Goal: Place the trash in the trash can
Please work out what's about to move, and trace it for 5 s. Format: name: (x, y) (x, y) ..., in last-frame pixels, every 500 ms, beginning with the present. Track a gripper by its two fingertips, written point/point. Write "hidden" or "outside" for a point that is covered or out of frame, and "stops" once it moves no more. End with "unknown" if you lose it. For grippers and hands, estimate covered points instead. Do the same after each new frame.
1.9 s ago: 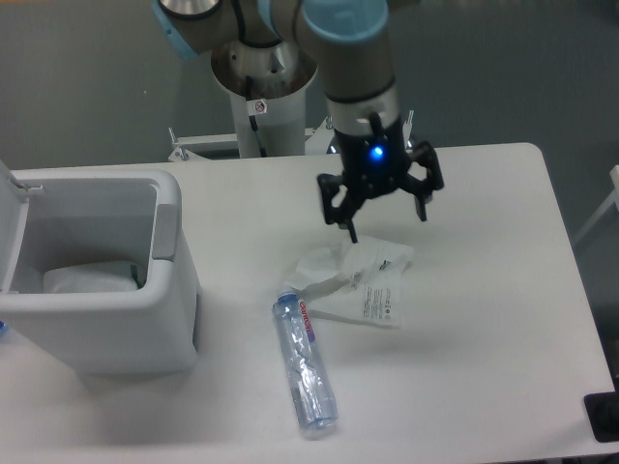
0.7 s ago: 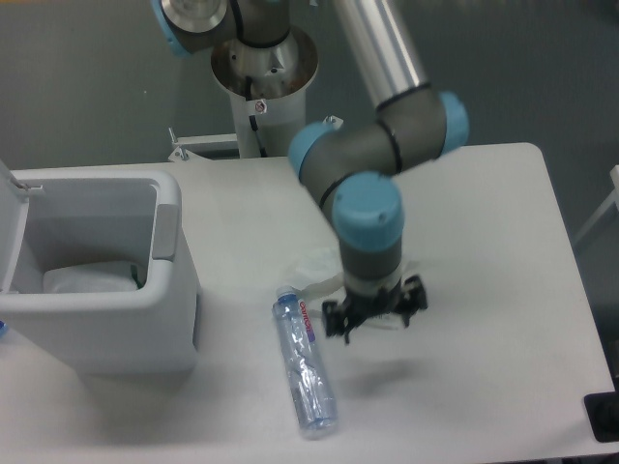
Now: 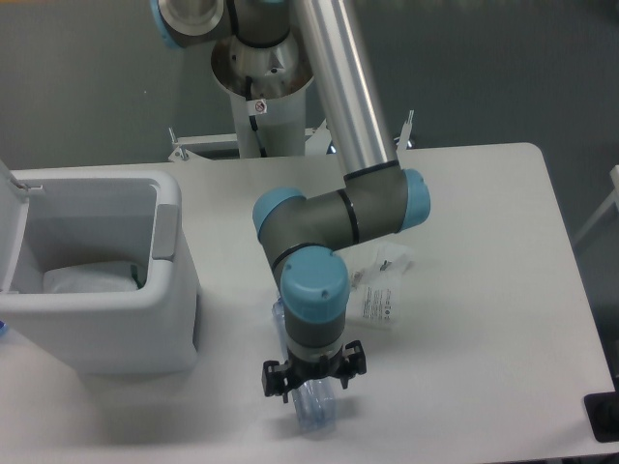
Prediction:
clear plastic bottle: (304, 362) (304, 362) (304, 362) (304, 362) (303, 360) (265, 334) (196, 289) (128, 244) (103, 237) (114, 261) (124, 284)
gripper: (339, 385)/(285, 398) (337, 395)/(284, 407) (338, 397)/(285, 408) (337, 398)/(293, 408) (332, 399)/(298, 408) (355, 388)/(315, 398) (386, 277)/(329, 291) (207, 239)/(138, 242) (107, 276)/(40, 273) (91, 291)/(22, 285) (114, 253)/(20, 246)

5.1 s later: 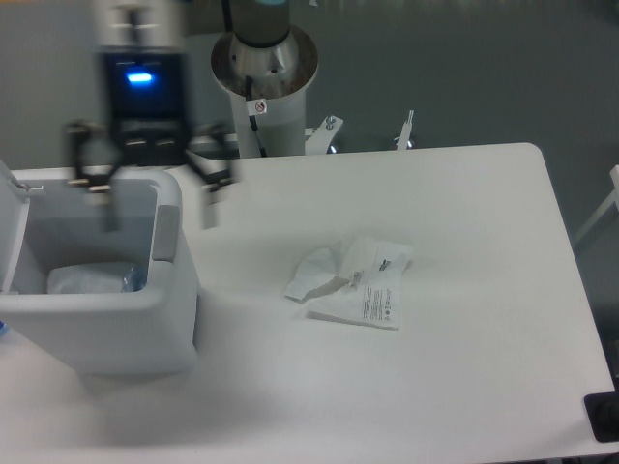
white plastic wrapper: (354, 281) (354, 281) (354, 281) (354, 281) (354, 281) (354, 281) (354, 281) (354, 282) (355, 288) (362, 292) (362, 283)
gripper: (184, 225)/(92, 225) (407, 210)/(349, 237) (404, 248)/(349, 247) (395, 259)/(348, 245) (385, 266)/(343, 245) (385, 270)/(344, 249) (383, 270)/(343, 249) (382, 270)/(344, 249) (364, 258)/(363, 257) (368, 252)/(368, 252) (373, 271)/(373, 271)

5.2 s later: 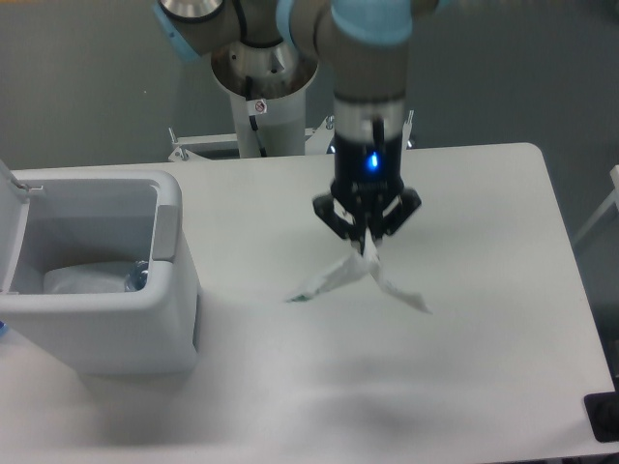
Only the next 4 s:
white plastic wrapper: (360, 274) (242, 260) (124, 246) (59, 238) (60, 240) (61, 241) (66, 246) (68, 267) (66, 276)
gripper: (364, 264)/(364, 264) (237, 202)/(237, 202) (99, 226)/(99, 226) (77, 227)/(77, 227) (83, 228)/(83, 228) (90, 225)/(90, 225) (93, 234)/(91, 233) (126, 236)/(69, 204) (172, 198)/(106, 173)

